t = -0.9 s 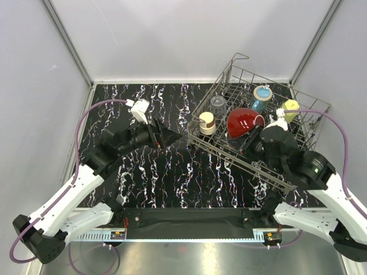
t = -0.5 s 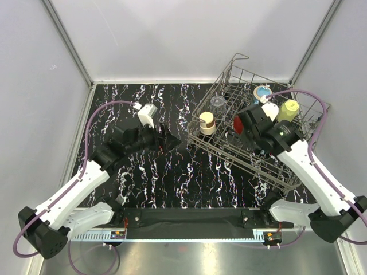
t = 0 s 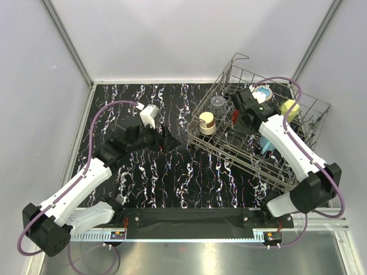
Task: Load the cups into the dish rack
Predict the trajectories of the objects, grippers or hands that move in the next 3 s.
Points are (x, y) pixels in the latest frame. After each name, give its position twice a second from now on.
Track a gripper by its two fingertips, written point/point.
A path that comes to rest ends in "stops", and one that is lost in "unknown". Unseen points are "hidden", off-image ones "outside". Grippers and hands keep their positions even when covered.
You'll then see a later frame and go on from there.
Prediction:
robot's right gripper: (241, 130)/(244, 131) (241, 127)/(245, 128) (241, 128)/(244, 129) (238, 133)/(242, 134) (233, 132)/(245, 136) (232, 128)/(251, 135) (240, 132)/(258, 142)

